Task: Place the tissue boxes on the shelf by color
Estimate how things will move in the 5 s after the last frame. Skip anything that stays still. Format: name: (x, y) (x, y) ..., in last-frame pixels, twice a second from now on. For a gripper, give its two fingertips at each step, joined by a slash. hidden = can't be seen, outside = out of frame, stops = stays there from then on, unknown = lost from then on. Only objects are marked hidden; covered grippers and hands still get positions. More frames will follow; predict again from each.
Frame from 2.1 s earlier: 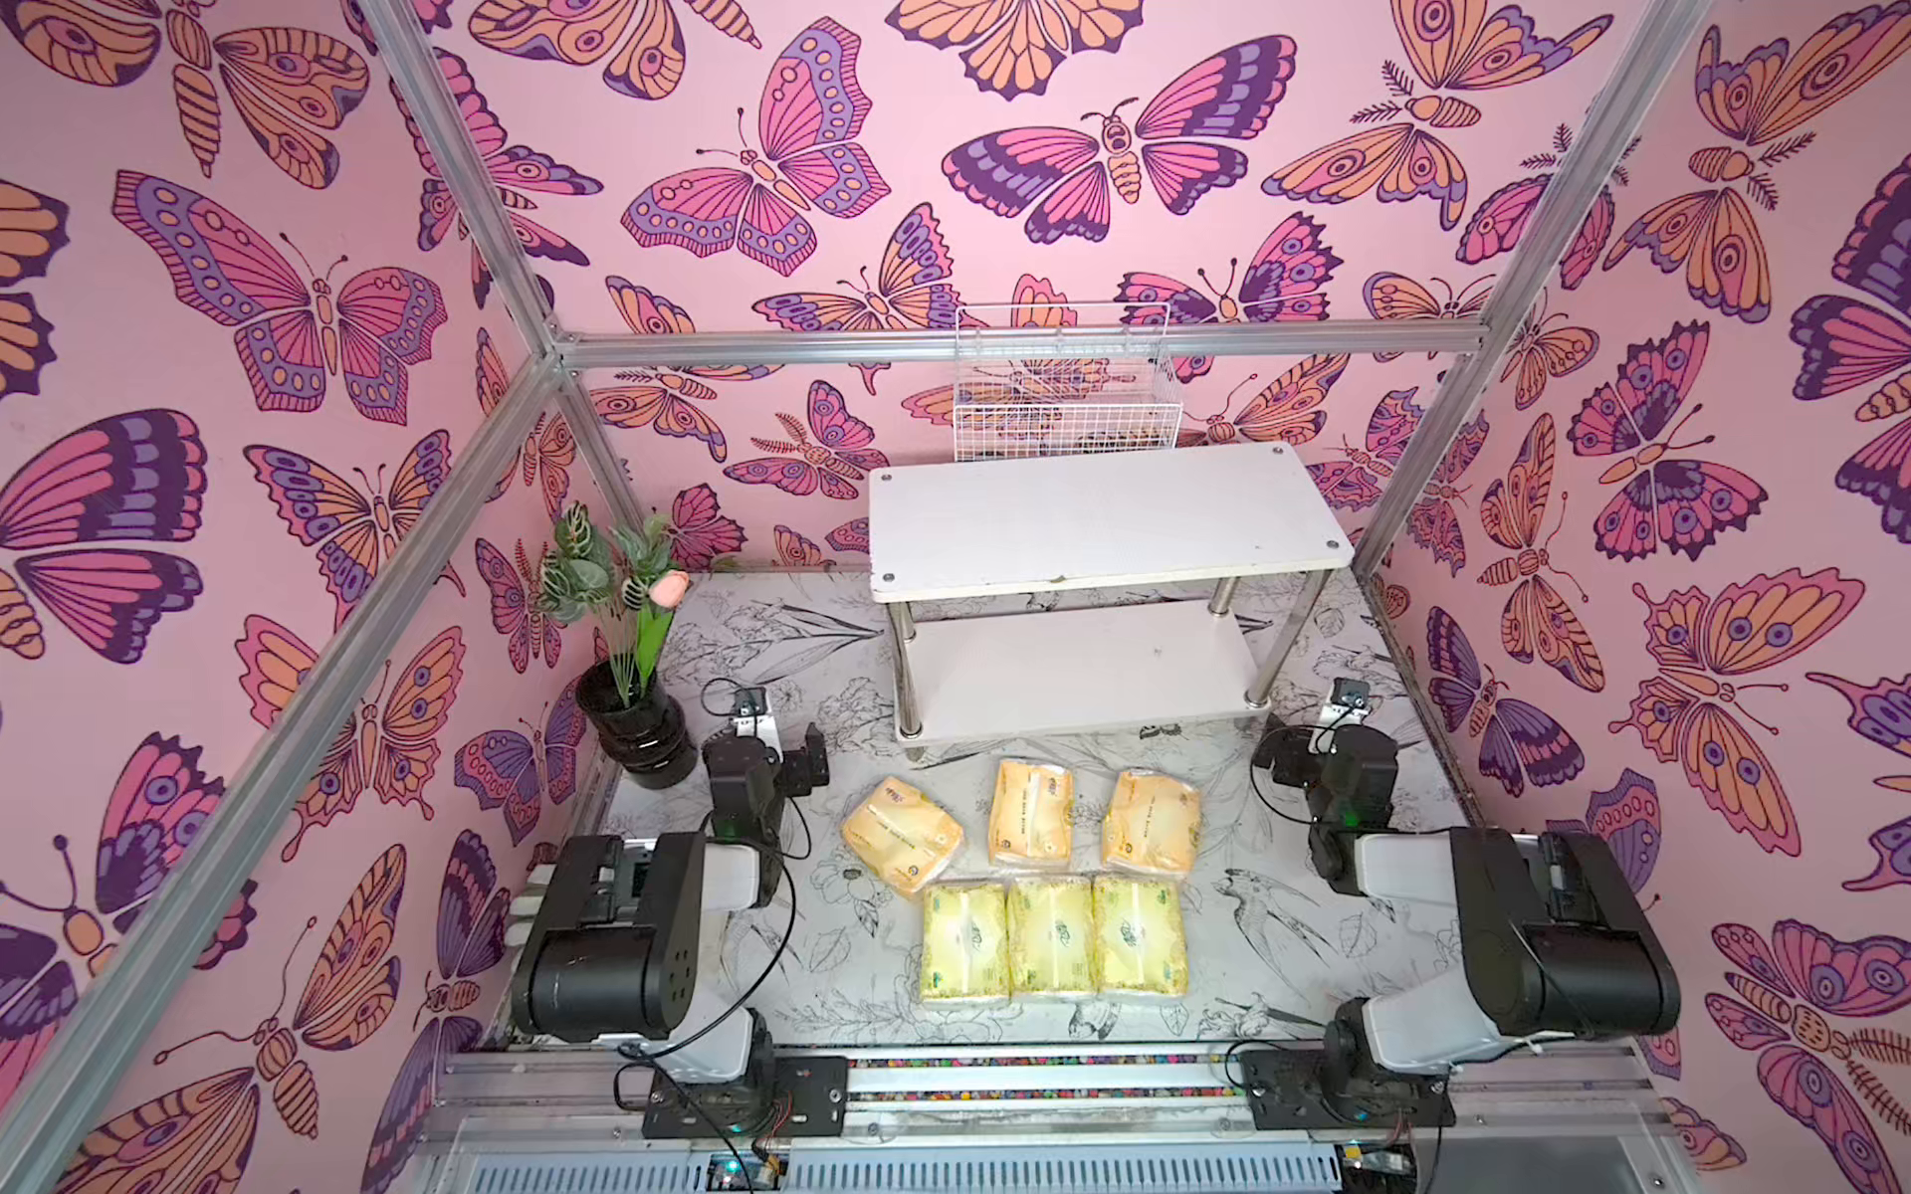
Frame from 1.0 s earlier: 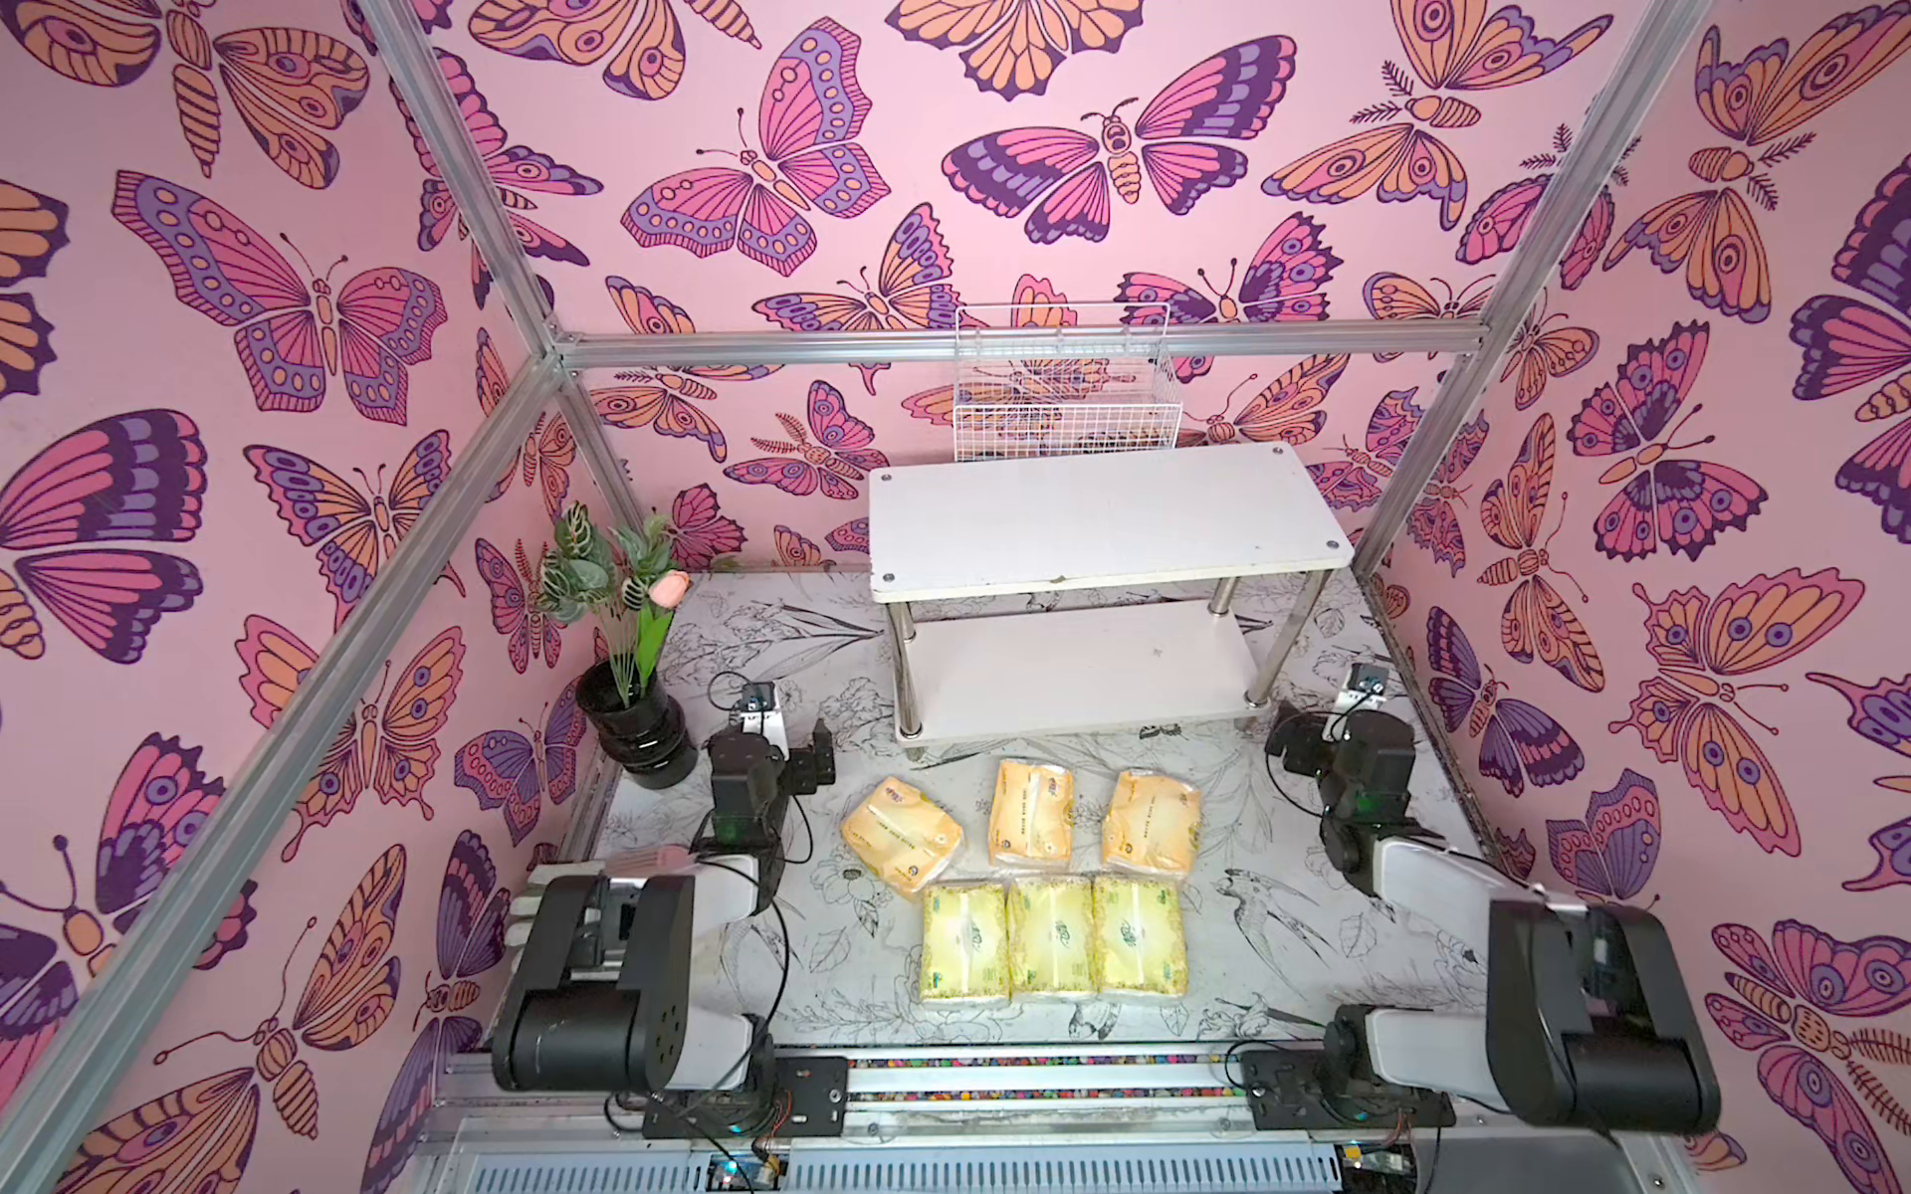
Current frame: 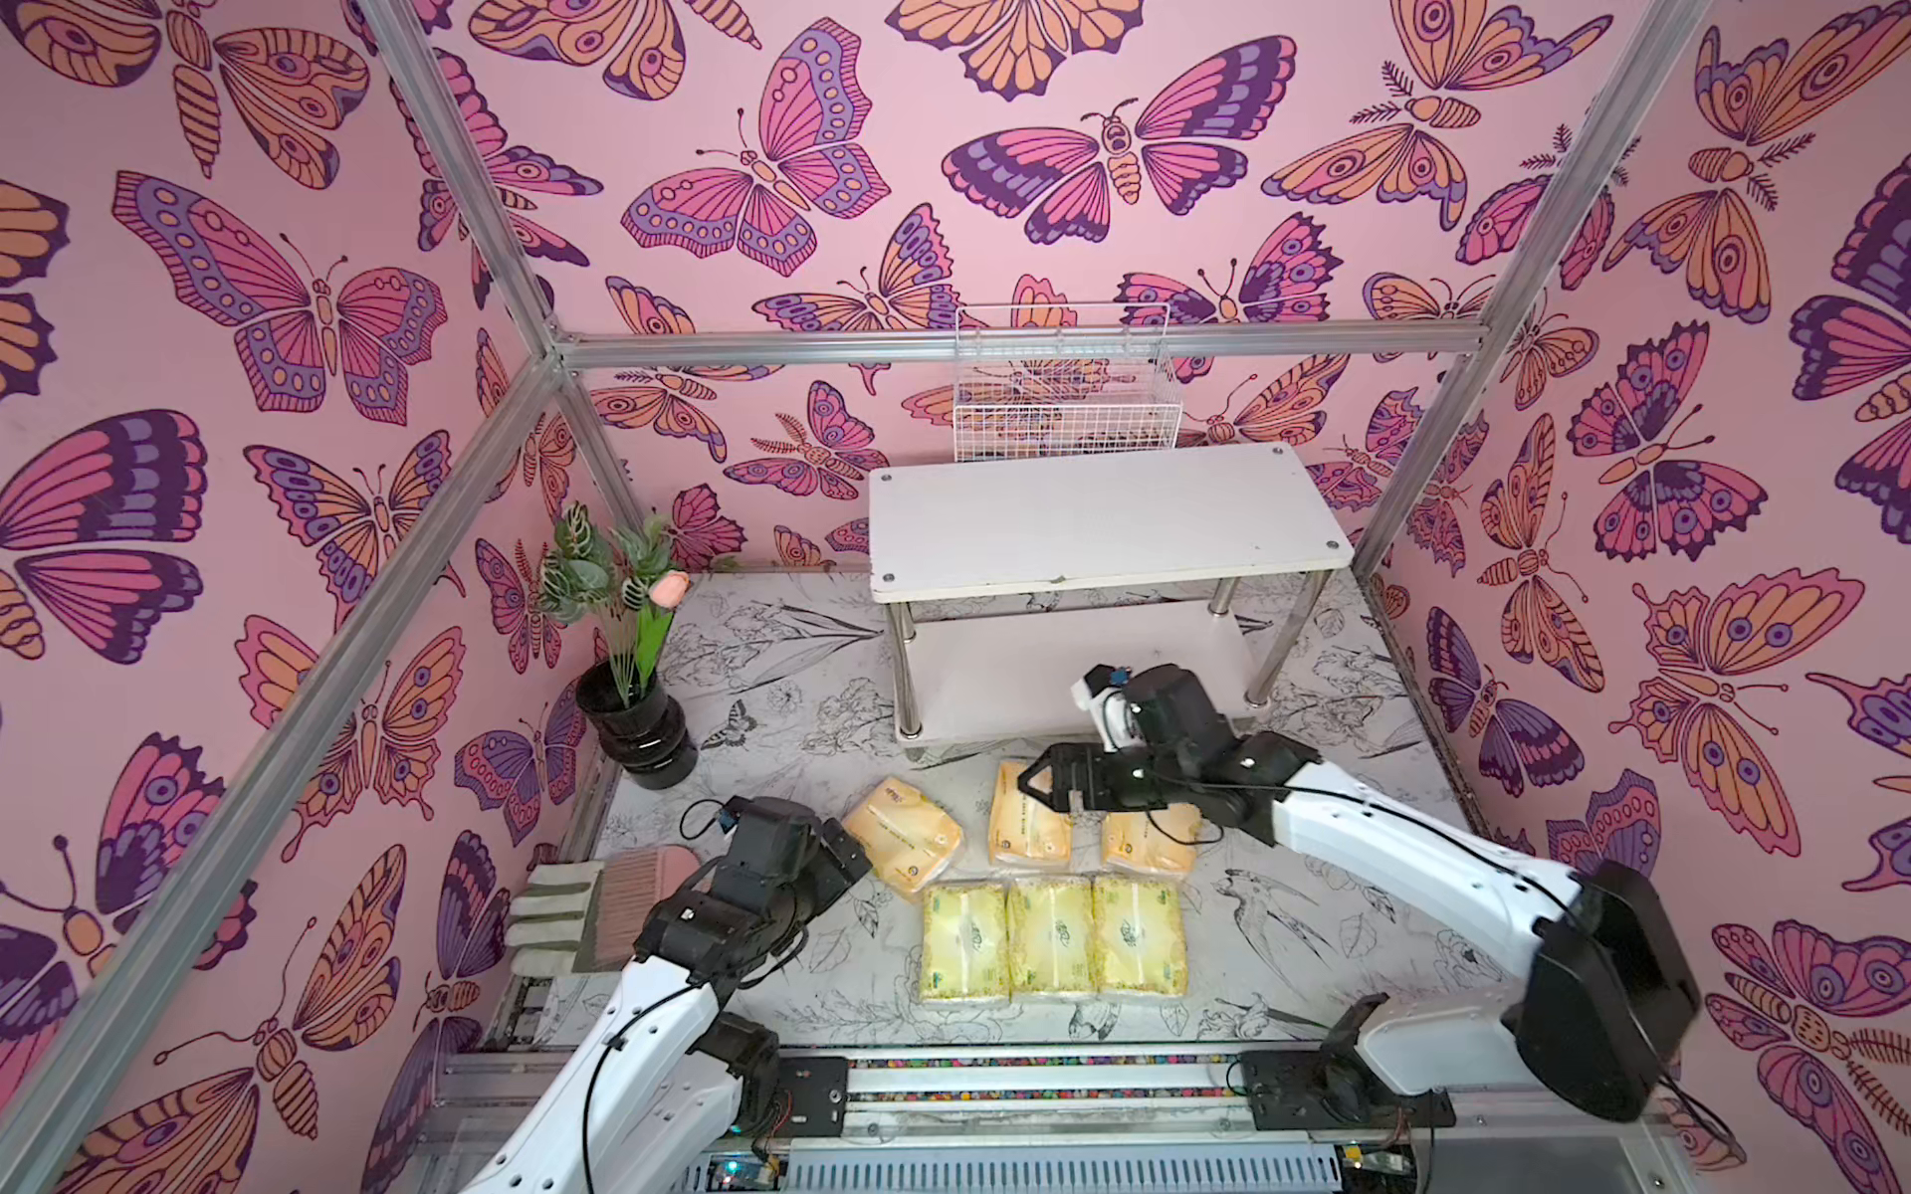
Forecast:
orange tissue pack: (902, 836) (902, 836) (902, 836) (899, 839) (890, 842) (887, 839) (959, 767) (994, 701) (982, 671) stops
robot's left gripper: (799, 902)/(858, 845) (821, 911)/(874, 851) (832, 873)/(867, 809) (854, 861)/(888, 800) (854, 861)/(888, 801) (855, 854)/(889, 795) (834, 800)/(875, 747) (830, 815)/(878, 765) (848, 819)/(899, 773) (854, 819)/(907, 776) (862, 818)/(918, 778)
robot's right gripper: (1019, 783)/(1076, 784) (925, 816)/(981, 808) (911, 824)/(964, 816) (902, 840)/(948, 839) (897, 842)/(923, 849) (905, 841)/(909, 843) (972, 785)/(976, 787) (1026, 708)/(1030, 713) (1002, 679)/(1006, 683) (996, 675)/(1013, 692) (1012, 669)/(1039, 687)

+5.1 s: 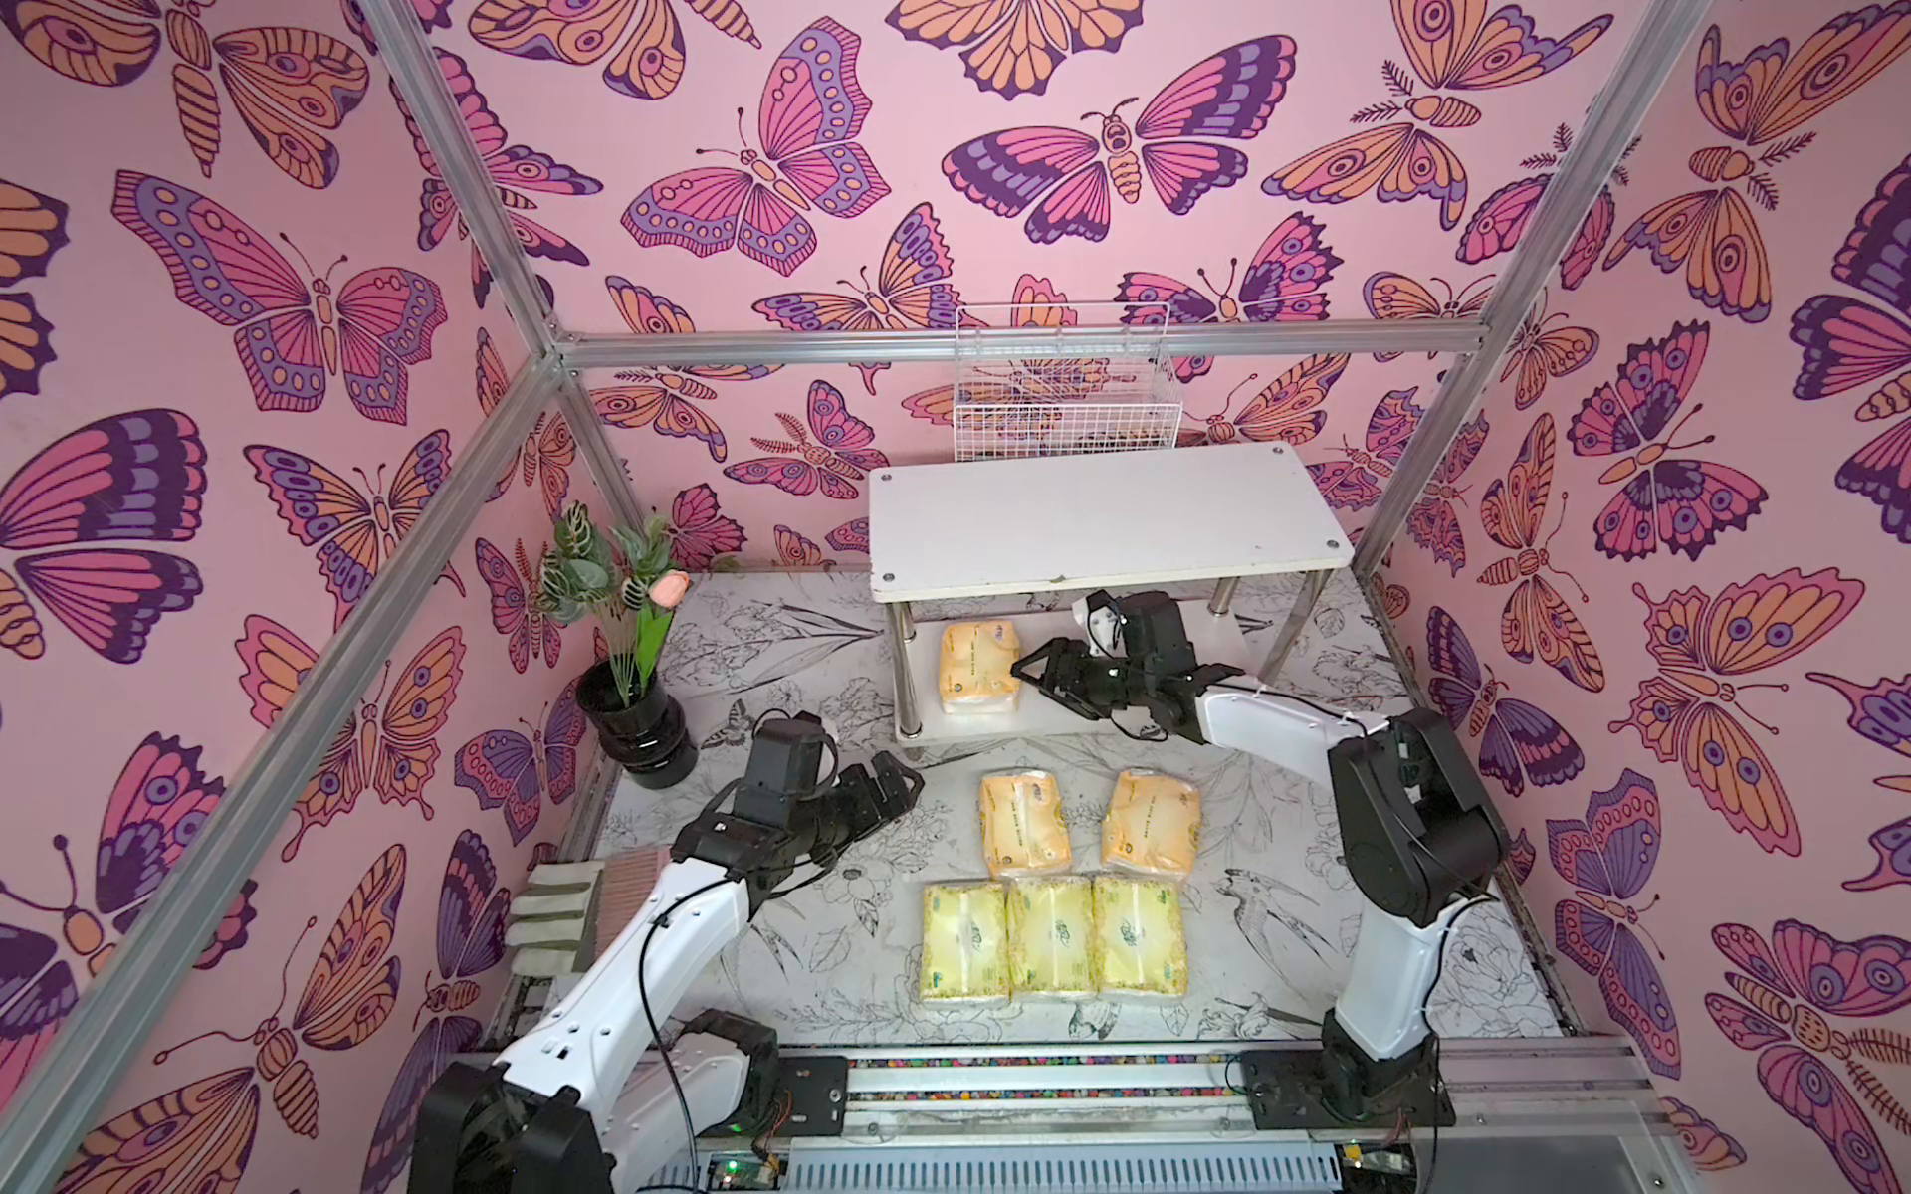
robot's left gripper: (865, 820)/(921, 781) (875, 827)/(934, 791) (883, 835)/(944, 801) (884, 833)/(945, 799) (884, 833)/(945, 799) (891, 808)/(949, 768) (921, 750)/(959, 678) (923, 716)/(949, 635) (896, 772)/(938, 706) (916, 830)/(974, 792) (952, 828)/(1009, 799)
robot's right gripper: (1013, 669)/(1040, 688) (1004, 661)/(1031, 683) (998, 647)/(1023, 671) (994, 638)/(1017, 662) (991, 637)/(1014, 662) (1028, 679)/(1055, 702) (1074, 750)/(1112, 770) (1075, 771)/(1117, 790) (1072, 768)/(1114, 786) (1062, 804)/(1107, 813) (1043, 831)/(1087, 839)

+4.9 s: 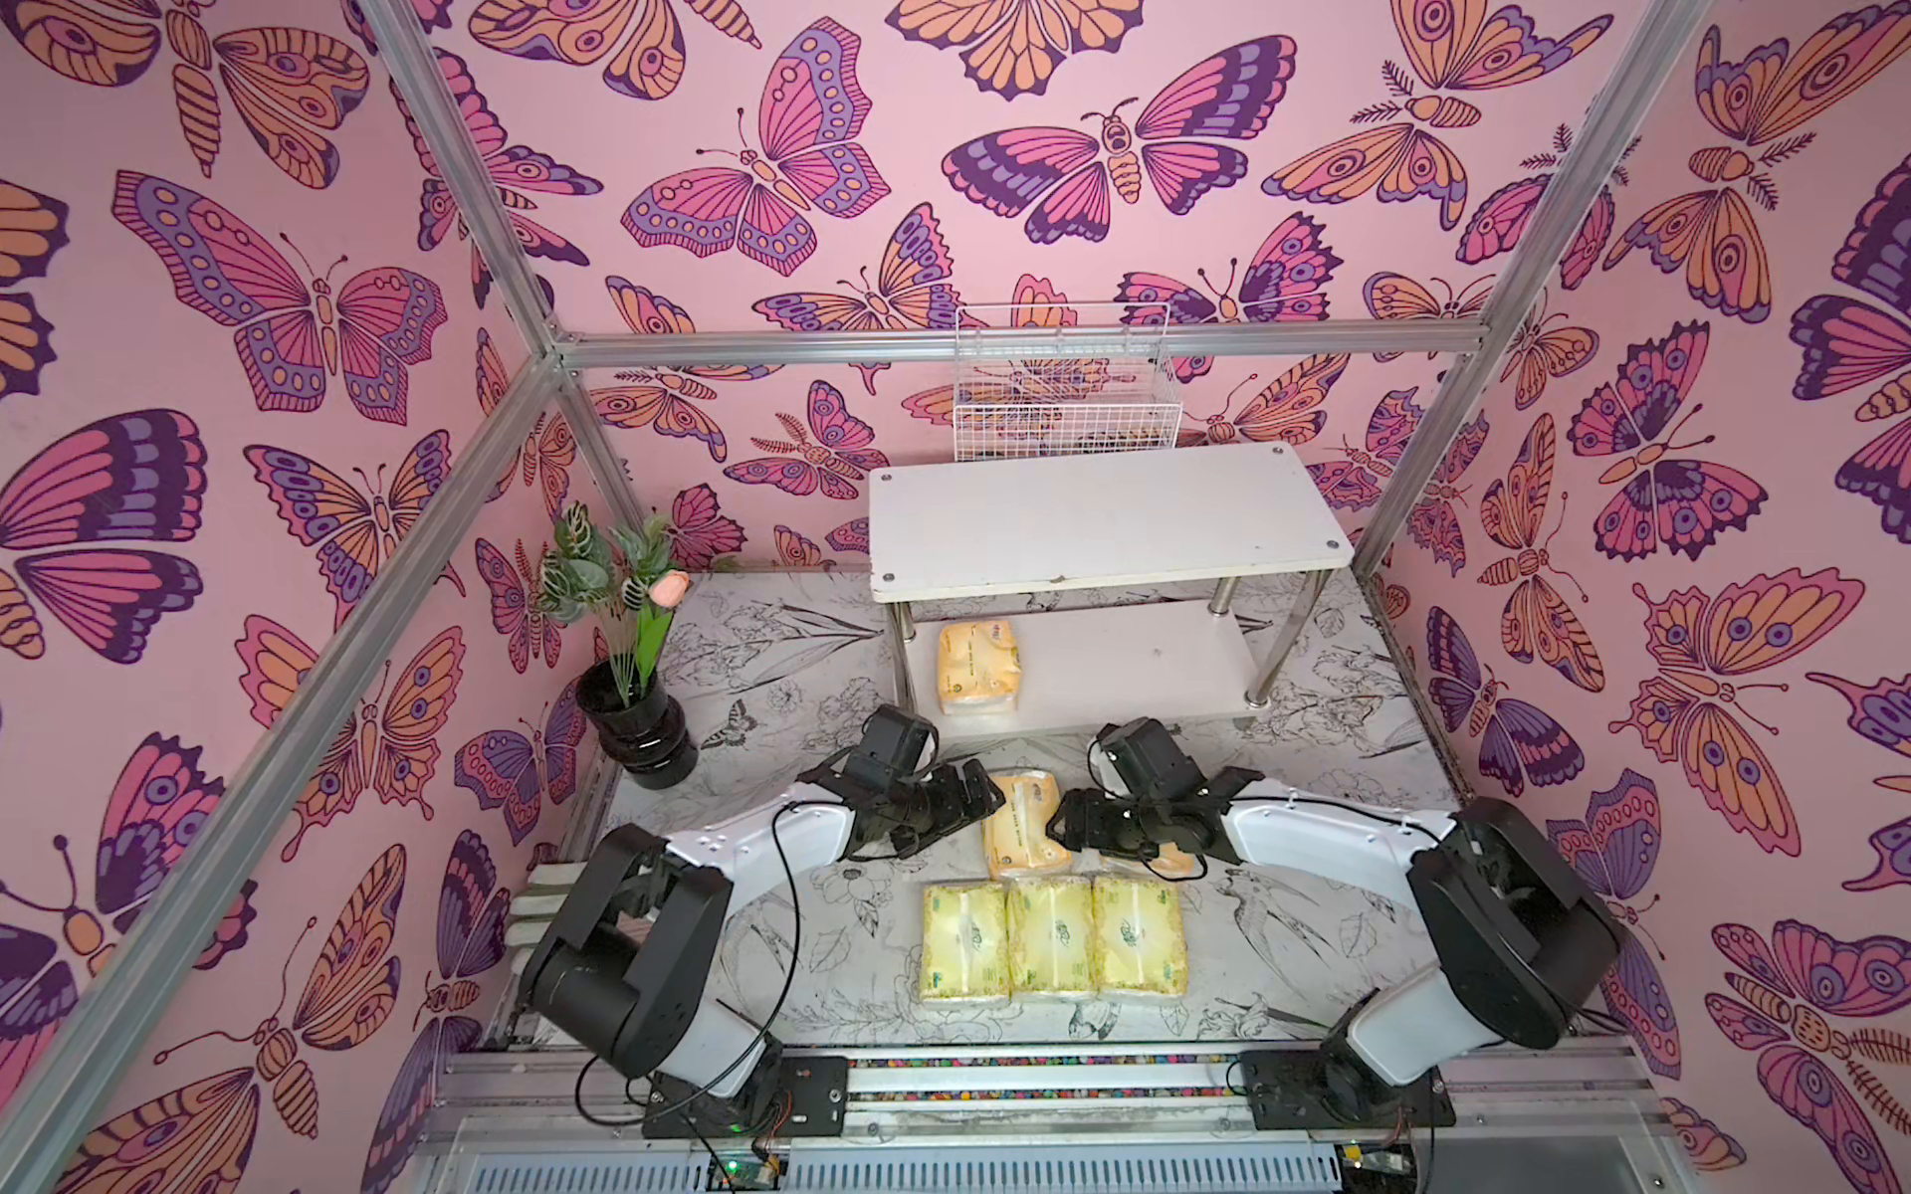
orange tissue pack: (1024, 821) (1019, 821) (1015, 820) (1029, 792) (1067, 728) (1087, 679) (1075, 672) stops
robot's left gripper: (946, 829)/(1004, 799) (969, 824)/(1025, 797) (984, 823)/(1037, 798) (981, 824)/(1036, 798) (930, 767)/(993, 744) (905, 787)/(972, 764) (903, 796)/(969, 773) (900, 804)/(967, 780) stops
robot's right gripper: (1047, 831)/(1092, 839) (1024, 829)/(1066, 843) (1014, 830)/(1037, 850) (1033, 814)/(1038, 820) (1098, 743)/(1103, 749) (1097, 700)/(1103, 705) (1082, 667)/(1107, 688) (1089, 665)/(1116, 688) (1080, 641)/(1104, 666) (1092, 653)/(1116, 680) (1091, 683)/(1117, 706)

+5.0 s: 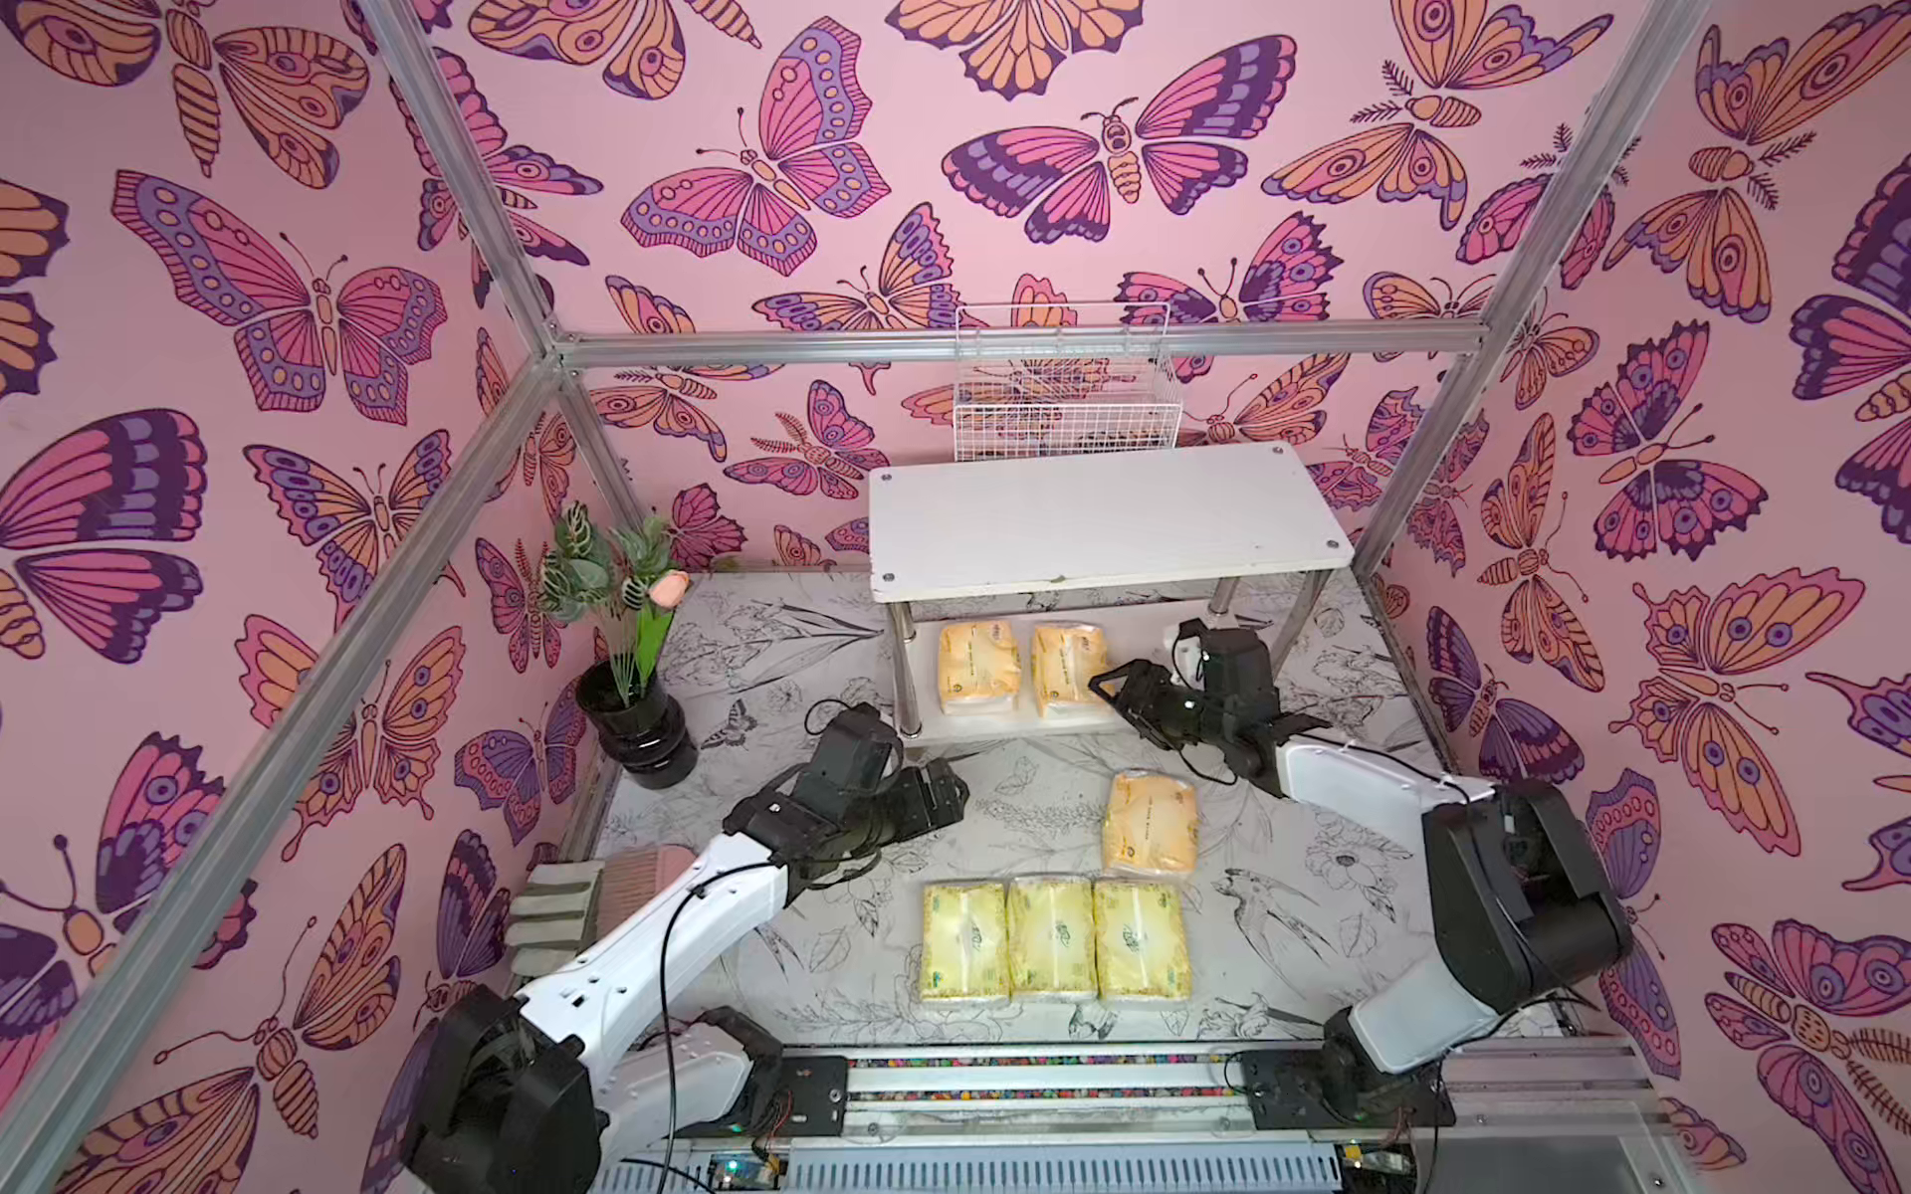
orange tissue pack: (1150, 824) (1150, 824) (1150, 824) (1150, 824) (1150, 824) (1148, 823) (1142, 820) (1138, 814) (1143, 810) (1169, 759) (1178, 710)
robot's left gripper: (900, 816)/(966, 790) (900, 814)/(966, 788) (900, 814)/(966, 788) (959, 815)/(1029, 803) (1044, 819)/(1111, 812) (1079, 829)/(1142, 818) (1093, 830)/(1153, 813) (1096, 831)/(1155, 813) (1097, 832)/(1157, 815) (1065, 777)/(1132, 767) (981, 751)/(1055, 741)
robot's right gripper: (1091, 683)/(1117, 706) (1061, 694)/(1088, 718) (1059, 685)/(1084, 708) (1141, 738)/(1176, 762) (1189, 844)/(1232, 879) (1170, 837)/(1204, 874) (1153, 830)/(1172, 859) (1155, 834)/(1168, 855) (1161, 839)/(1164, 843) (1193, 804)/(1195, 808) (1200, 717)/(1202, 721)

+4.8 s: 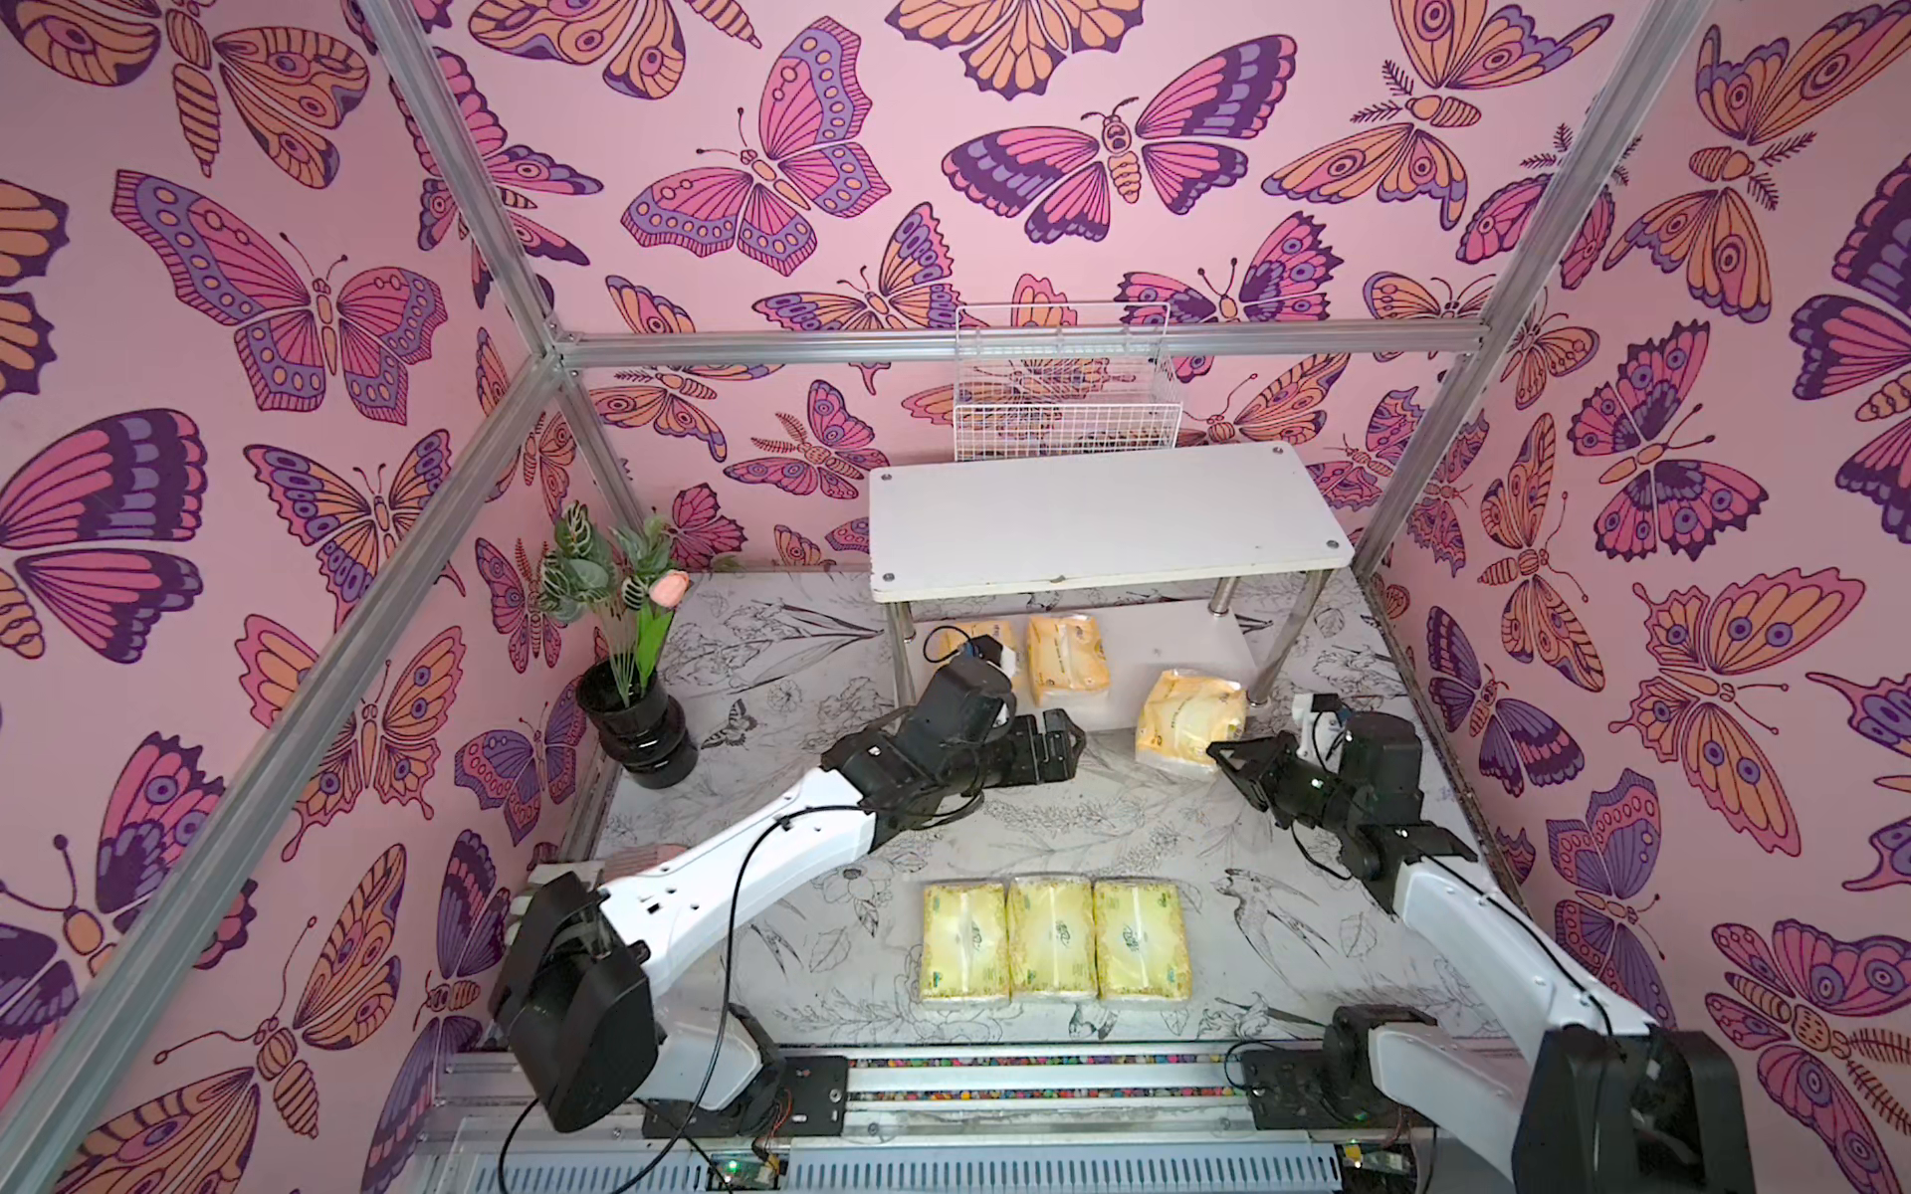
orange tissue pack: (1188, 722) (1162, 693) (1159, 688) (1158, 687) (1158, 687) (1158, 687) (1165, 672) stops
robot's left gripper: (1012, 748)/(1084, 739) (966, 764)/(1039, 753) (961, 764)/(1035, 753) (960, 765)/(1033, 754) (961, 766)/(1035, 756) (960, 768)/(1034, 757) (959, 771)/(1033, 760) (959, 771)/(1033, 761) (959, 771)/(1032, 760) (938, 786)/(1012, 775) (882, 891)/(956, 873)
robot's right gripper: (1211, 748)/(1213, 752) (1185, 717)/(1187, 721) (1178, 703)/(1190, 726) (1201, 710)/(1222, 739) (1148, 750)/(1170, 772) (1147, 738)/(1148, 739) (1168, 720)/(1169, 721) (1173, 706)/(1174, 707) (1182, 701)/(1183, 702) (1178, 693)/(1196, 710) (1104, 830)/(1141, 835)

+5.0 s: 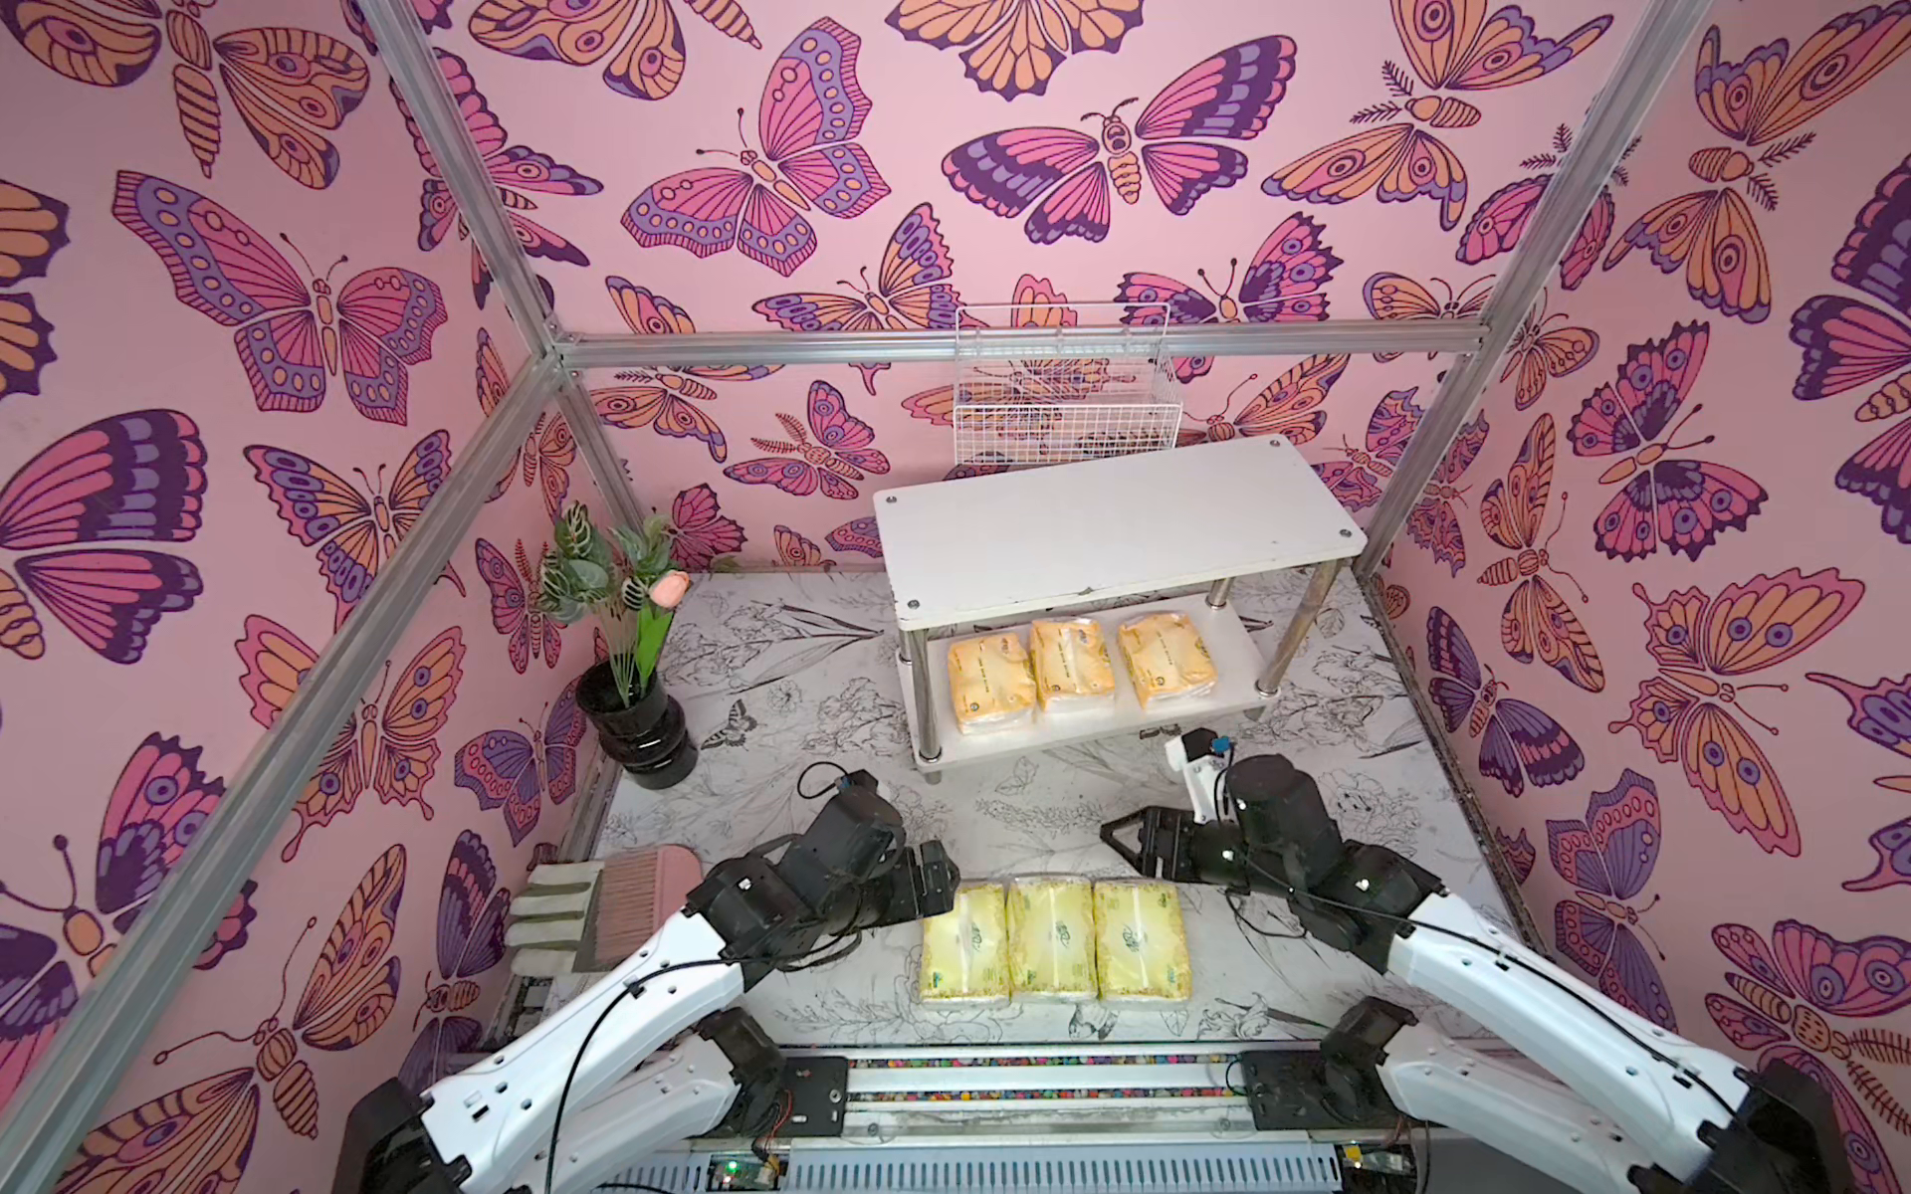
robot's left gripper: (882, 891)/(956, 873) (878, 903)/(953, 884) (887, 888)/(961, 868) (891, 882)/(966, 862) (892, 882)/(966, 861) (891, 881)/(965, 860) (915, 832)/(987, 809) (895, 762)/(958, 727) (887, 737)/(950, 704) (875, 719)/(936, 686) (913, 802)/(979, 782)
robot's right gripper: (1104, 830)/(1141, 835) (1194, 767)/(1230, 797) (1203, 714)/(1204, 715) (1191, 701)/(1192, 702) (1184, 700)/(1185, 701) (1181, 694)/(1181, 696) (1186, 703)/(1203, 729) (1188, 779)/(1210, 805) (1177, 800)/(1200, 824) (1166, 827)/(1198, 854) (1165, 900)/(1200, 923)

